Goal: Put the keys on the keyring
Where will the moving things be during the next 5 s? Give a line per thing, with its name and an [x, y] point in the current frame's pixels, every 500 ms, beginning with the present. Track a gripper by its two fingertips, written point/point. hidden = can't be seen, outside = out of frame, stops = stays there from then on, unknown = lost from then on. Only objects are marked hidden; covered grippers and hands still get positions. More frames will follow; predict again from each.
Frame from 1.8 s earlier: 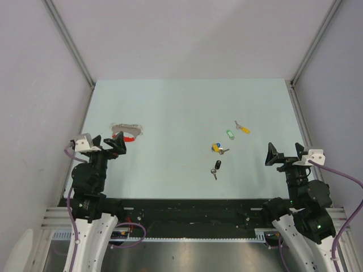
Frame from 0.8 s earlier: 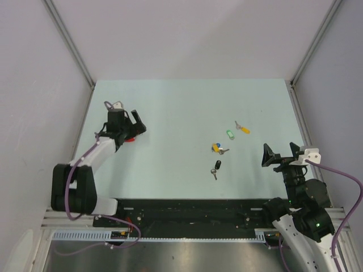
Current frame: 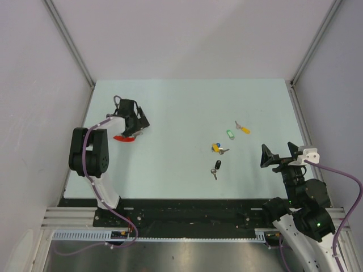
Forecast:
metal keyring holder with red handle: [127, 132] [140, 136] [159, 155] [163, 160] [163, 160] [163, 160] hidden [163, 160] stops
robot's left gripper: [132, 134]/[147, 126] [150, 139]/[166, 135] [169, 162]/[186, 163] [160, 148]/[178, 149] [131, 137]/[150, 136] [157, 160]/[174, 162] [165, 170]/[179, 169] [171, 169]/[182, 169] [178, 166]/[187, 166] [177, 167]/[185, 167] [178, 167]/[184, 167]
robot's right gripper: [263, 144]/[287, 142] [262, 144]/[286, 141] [258, 146]/[282, 141] [238, 146]/[257, 135] [204, 165]/[218, 155] [204, 157]/[221, 149] [216, 152]/[233, 147] [218, 152]/[234, 148] [217, 153]/[232, 149] [216, 154]/[229, 150] [214, 156]/[227, 152]

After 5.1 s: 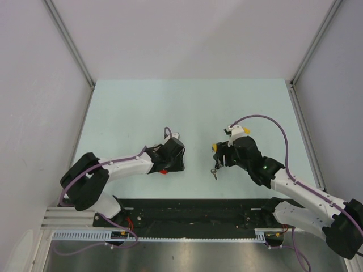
metal keyring holder with red handle: [165, 160] [165, 160] [169, 160] [171, 161] [170, 160] [170, 160] [170, 160] [170, 160] [170, 159] [183, 155] [189, 148]
robot's left gripper: [177, 167]/[184, 167] [180, 168]/[186, 168] [188, 163]/[196, 163] [165, 150]/[181, 149] [129, 128]/[150, 128] [126, 131]/[147, 133] [125, 130]/[146, 132] [126, 130]/[146, 132] [126, 130]/[147, 133] [130, 129]/[151, 132] [150, 122]/[167, 131]
robot's right gripper: [214, 156]/[226, 152] [212, 158]/[223, 154] [212, 159]/[223, 155] [202, 162]/[210, 158] [189, 161]/[195, 156] [185, 165]/[189, 161] [187, 165]/[188, 163] [187, 165]/[188, 164] [187, 164]/[187, 164] [185, 147]/[185, 147] [190, 133]/[190, 133]

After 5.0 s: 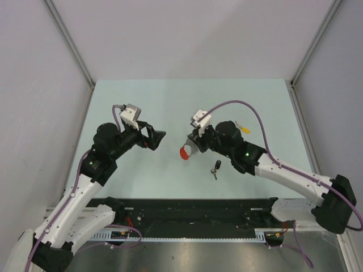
metal keyring holder with red handle: [189, 148] [193, 143] [199, 140] [189, 148] [200, 143] [195, 146] [198, 147] [196, 148] [194, 149] [191, 147] [191, 145]
robot's left gripper: [148, 123]/[165, 132] [164, 118]/[176, 133] [179, 116]/[185, 130] [189, 127]/[191, 132] [190, 130]/[191, 132] [192, 133]/[192, 134] [192, 134]/[192, 134] [192, 137]/[192, 137] [190, 138]/[190, 138] [185, 132]/[188, 141] [181, 126]/[186, 134]
robot's right gripper: [189, 135]/[189, 135] [200, 120]/[200, 120] [196, 126]/[196, 126] [194, 128]/[194, 128] [194, 129]/[194, 129] [192, 130]/[192, 130] [192, 130]/[192, 130] [191, 133]/[191, 132] [191, 134]/[191, 134] [191, 131]/[191, 131] [192, 129]/[192, 129]

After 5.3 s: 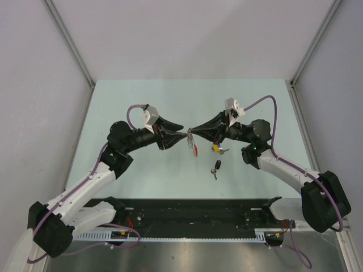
metal keyring holder with red handle: [192, 143] [190, 147] [191, 149] [193, 147] [190, 147] [190, 144] [184, 150] stops
robot's left gripper: [184, 127]/[187, 134] [188, 133]/[189, 136] [189, 135]/[190, 138] [190, 137]/[190, 137] [188, 139]/[188, 139] [185, 136]/[185, 136] stops
robot's right gripper: [191, 129]/[191, 129] [189, 131]/[189, 131] [189, 133]/[189, 133] [189, 133]/[189, 133] [196, 138]/[200, 122] [210, 138]/[222, 129] [201, 149]/[210, 141] [187, 134]/[193, 127] [185, 133]/[188, 128] [184, 135]/[187, 130] [185, 133]/[185, 132]

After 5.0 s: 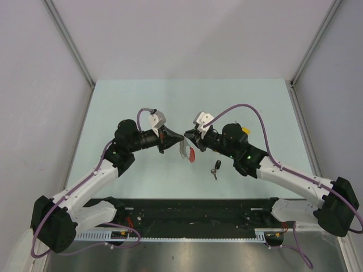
metal keyring holder with red handle: [187, 150] [183, 148] hidden [186, 145] [186, 148] [183, 148] [181, 146] stops
key with black tag: [216, 169] [216, 169] [216, 169] [216, 169] [216, 169] [216, 169] [216, 169] hidden hidden [209, 165] [209, 165]
robot's left gripper: [184, 137]/[184, 137] [183, 137]/[183, 137] [183, 135]/[183, 135] [181, 133]/[181, 133] [183, 136]/[183, 136] [181, 136]/[181, 136] [178, 135]/[178, 135] [177, 133]/[177, 133] stops
robot's right gripper: [185, 133]/[186, 132] [184, 132]/[184, 132] [183, 131]/[183, 130] [189, 131]/[192, 128] [191, 133]/[196, 128] [201, 138]/[206, 134] [212, 159]/[218, 157] [214, 175]/[219, 172] [203, 175]/[208, 172] [208, 158]/[215, 155] [209, 159]/[217, 157]

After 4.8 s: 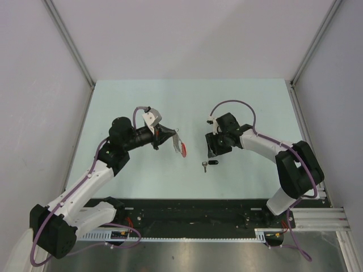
key with black tag: [209, 165] [209, 165] [206, 167] [206, 167] [206, 167] [204, 167] [205, 166] [208, 160] [224, 157] [220, 171] [230, 162]
robot's right gripper: [209, 156]/[217, 154] [209, 163]/[217, 161] [208, 162]/[214, 160] [204, 161]/[209, 159] [204, 163]/[207, 162] [204, 162]/[205, 162] [202, 162]/[203, 161] [206, 159]/[206, 159] [227, 151]/[227, 151] [224, 166]/[224, 166] [221, 167]/[221, 167]

